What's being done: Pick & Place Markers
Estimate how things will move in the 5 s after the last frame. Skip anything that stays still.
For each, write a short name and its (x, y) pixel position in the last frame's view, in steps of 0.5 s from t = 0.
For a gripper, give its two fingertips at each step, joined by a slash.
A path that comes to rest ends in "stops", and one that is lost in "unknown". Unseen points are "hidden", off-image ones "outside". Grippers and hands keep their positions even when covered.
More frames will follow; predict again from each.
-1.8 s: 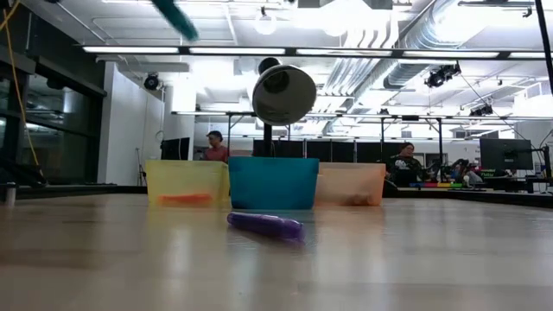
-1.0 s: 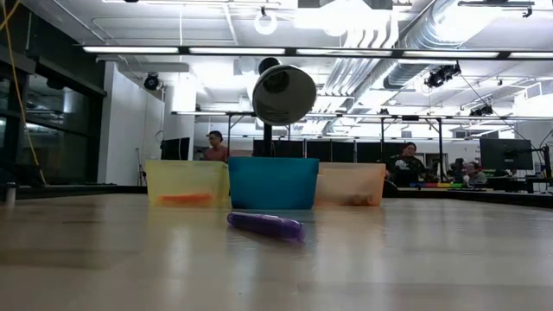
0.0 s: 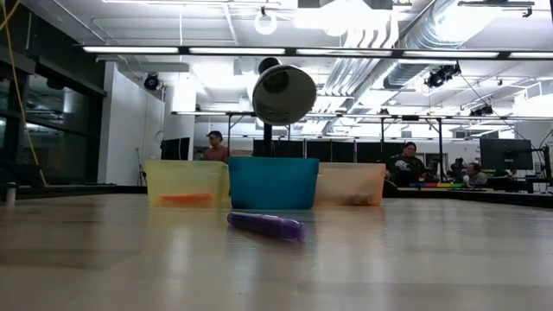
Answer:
teal marker: hidden hidden hidden hidden hidden hidden (194, 51) (189, 83) (185, 114) (182, 137) (180, 153)
robot's left gripper: outside outside outside outside outside outside (218, 73)/(217, 71) (205, 124)/(205, 124) (198, 142)/(198, 142) (190, 146)/(190, 147) (182, 165)/(182, 165)

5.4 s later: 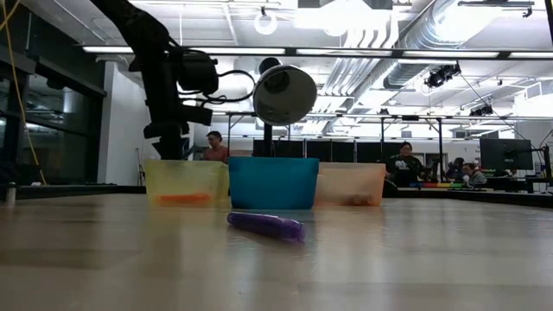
purple marker: (266, 226) (266, 226) (266, 226) (266, 226) (266, 226) (266, 226) (266, 226) (266, 226) (271, 225) (233, 219) (177, 83)
robot's left gripper: (182, 170)/(181, 171) (184, 164)/(182, 164) (192, 121)/(190, 120) (182, 38)/(178, 32) (149, 25)/(139, 15) (134, 31)/(121, 20) (129, 28)/(116, 17) (128, 30)/(115, 19) (128, 31)/(115, 20) stops
robot's right gripper: outside outside (228, 21)/(259, 38) (224, 47)/(256, 67) (208, 64)/(240, 89) (236, 176)/(269, 185) (239, 206)/(274, 208) (246, 256)/(282, 248) (265, 264)/(271, 262) (214, 218)/(220, 217) (158, 84)/(163, 85)

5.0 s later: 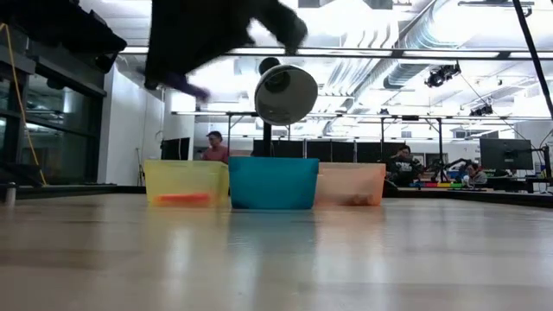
purple marker: (177, 83) hidden hidden hidden hidden hidden hidden hidden hidden hidden (167, 50)
robot's left gripper: (126, 34)/(113, 23) outside outside outside outside outside outside outside outside outside outside
robot's right gripper: (158, 84)/(163, 85) outside outside outside outside outside outside outside outside outside outside

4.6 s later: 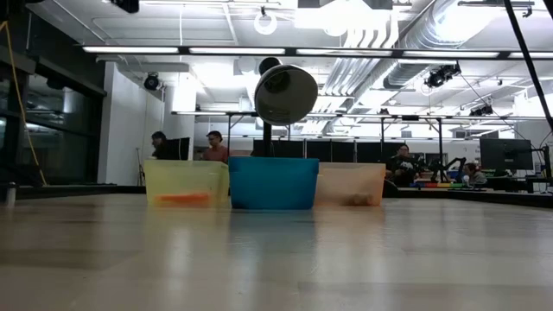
purple marker: hidden (167, 50) (184, 98) (189, 140) (189, 164) hidden hidden hidden hidden hidden hidden
robot's left gripper: outside (178, 17)/(176, 15) (198, 78)/(198, 77) (209, 123)/(210, 122) (204, 146)/(205, 146) (197, 147)/(199, 145) (199, 139)/(201, 134) (199, 114)/(195, 106) (166, 109)/(156, 97) (157, 89)/(145, 75) (156, 90)/(144, 76)
robot's right gripper: outside outside outside (219, 59)/(251, 58) (223, 74)/(255, 71) (219, 77)/(252, 75) (244, 85)/(273, 80) (264, 82)/(291, 75) (269, 98)/(298, 93) (313, 120)/(334, 128) (358, 66)/(363, 80)

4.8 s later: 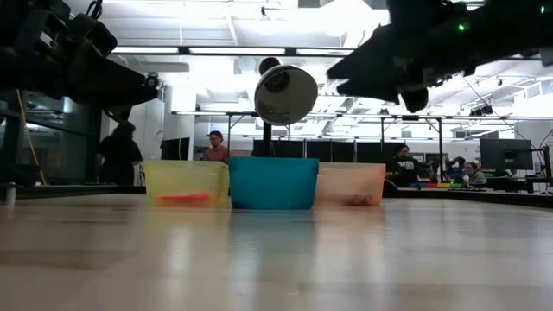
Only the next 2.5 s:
robot's left gripper: (156, 90)/(144, 76) (156, 100)/(146, 88) (150, 94)/(135, 81) (149, 80)/(132, 64) (141, 107)/(124, 93) (136, 119)/(119, 106)
robot's right gripper: (325, 78)/(335, 91) (401, 52)/(401, 66) (428, 55)/(419, 70) (438, 42)/(427, 60) stops

